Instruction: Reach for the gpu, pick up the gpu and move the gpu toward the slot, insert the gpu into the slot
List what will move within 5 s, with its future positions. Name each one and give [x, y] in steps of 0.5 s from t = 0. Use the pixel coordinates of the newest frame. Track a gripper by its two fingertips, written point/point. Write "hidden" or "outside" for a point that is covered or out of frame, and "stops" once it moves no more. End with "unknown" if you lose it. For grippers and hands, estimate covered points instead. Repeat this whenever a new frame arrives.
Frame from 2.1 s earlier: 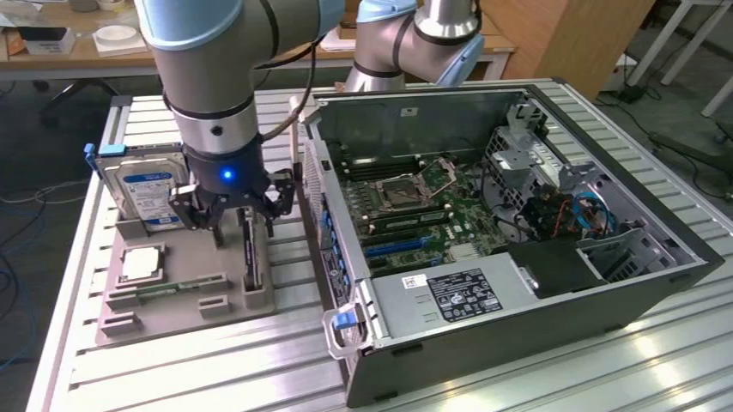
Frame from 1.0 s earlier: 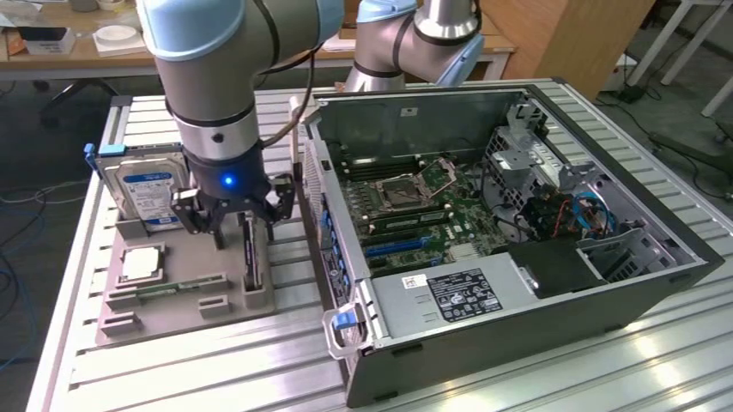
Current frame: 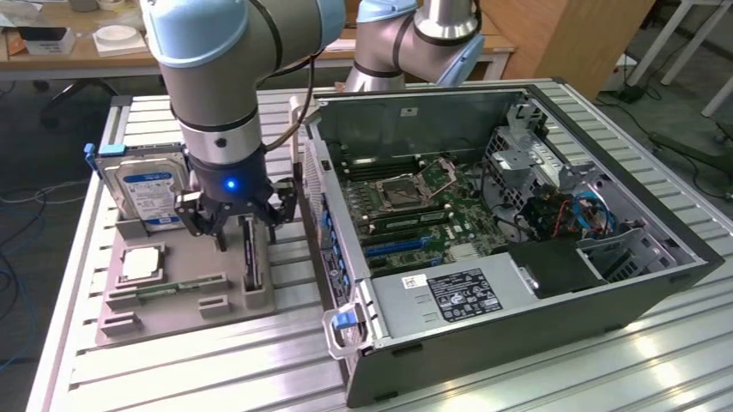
gripper: [271, 240]/[226, 248] [271, 240]/[226, 248] [268, 242]/[230, 248] [265, 243]/[234, 248] [262, 244]/[237, 248] [260, 244]/[240, 248] stops

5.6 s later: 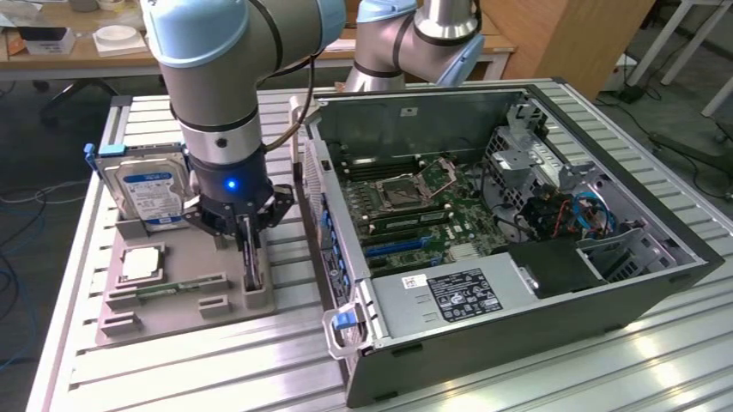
black graphics card: [251, 251] [250, 246] [250, 245] [249, 244] [248, 242] [247, 237] [246, 230] [245, 225] [244, 220] stops
gripper: [256, 245]/[243, 247] [255, 239]/[242, 241] [255, 239]/[242, 241] [255, 239]/[242, 241] [254, 236]/[242, 238] [254, 231]/[240, 233] [253, 224]/[239, 226] [251, 217]/[238, 219] [251, 215]/[237, 217] [250, 212]/[236, 214] [250, 208]/[236, 210]

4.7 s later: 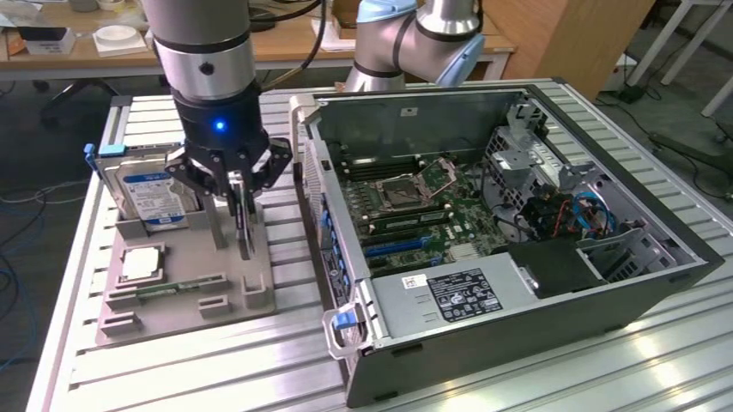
black graphics card: [243, 216] [242, 215] [242, 213] [242, 211] [242, 209] [241, 207] [240, 204] [240, 201] stops
gripper: [250, 210]/[236, 212] [249, 207]/[235, 209] [249, 206]/[235, 208] [249, 206]/[235, 208] [249, 204]/[235, 206] [248, 202]/[234, 204] [248, 199]/[234, 202] [248, 197]/[233, 199] stops

